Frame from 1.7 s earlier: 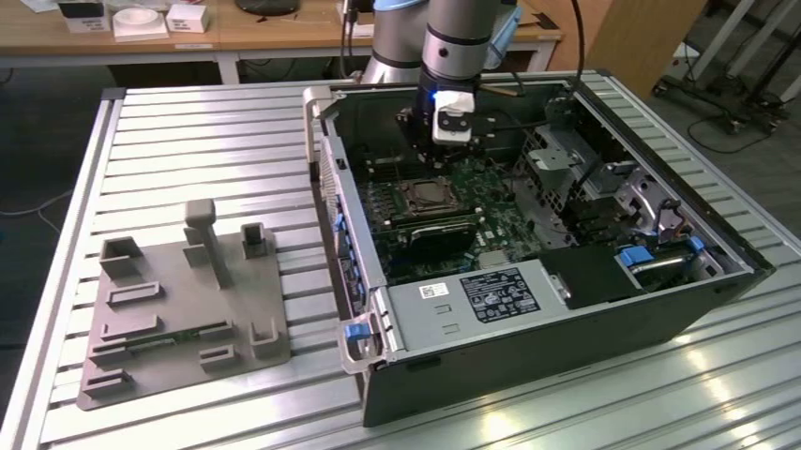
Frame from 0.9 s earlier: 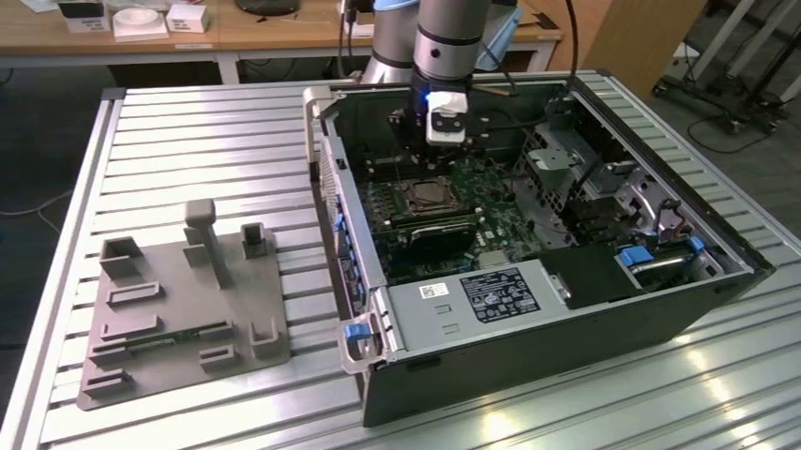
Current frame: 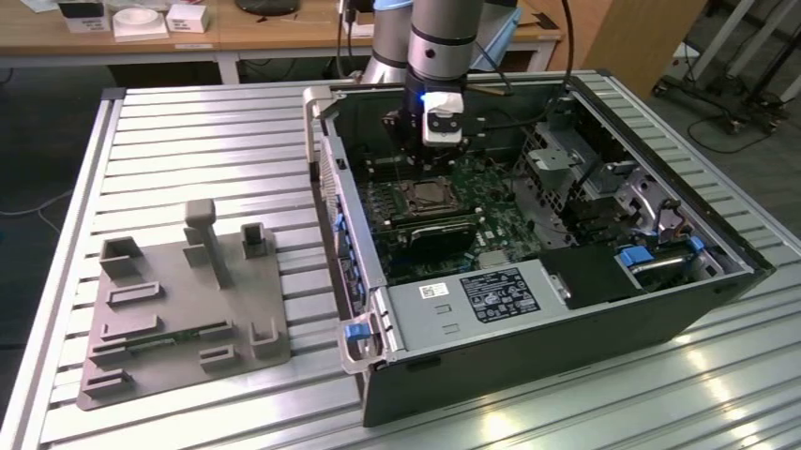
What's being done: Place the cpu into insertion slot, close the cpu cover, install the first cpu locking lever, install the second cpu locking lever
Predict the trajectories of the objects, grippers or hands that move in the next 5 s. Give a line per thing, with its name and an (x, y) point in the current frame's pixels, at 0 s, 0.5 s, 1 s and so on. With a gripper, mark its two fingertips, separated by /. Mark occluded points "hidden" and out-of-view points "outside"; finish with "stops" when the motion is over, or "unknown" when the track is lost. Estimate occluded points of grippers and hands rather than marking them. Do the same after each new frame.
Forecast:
gripper: (420, 178)/(420, 178) (420, 178)/(420, 178) (419, 178)/(419, 178) (416, 178)/(416, 178) (413, 179)/(413, 179) (413, 178)/(413, 178) (413, 176)/(413, 176) (413, 175)/(413, 175) (412, 175)/(412, 174) (408, 175)/(408, 175) (402, 176)/(402, 176)

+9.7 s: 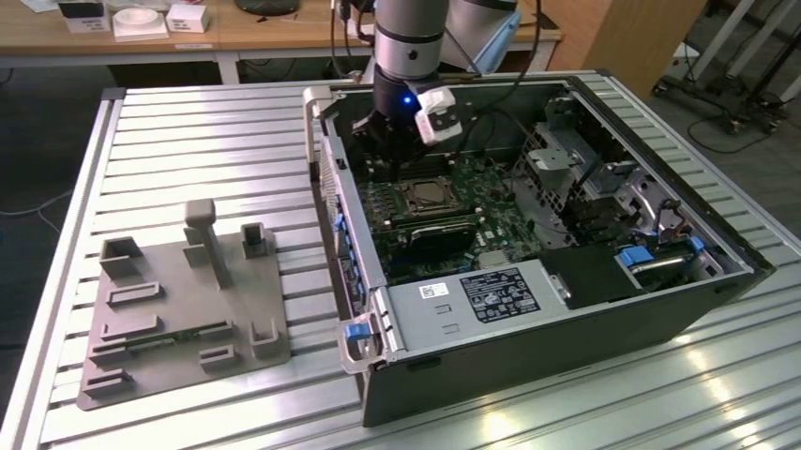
gripper: (394, 178)/(394, 178) (394, 178)/(393, 178) (393, 177)/(393, 177) (393, 175)/(393, 175) (391, 175)/(390, 175) (389, 173)/(389, 173) (387, 168)/(387, 168) (386, 164)/(386, 164) stops

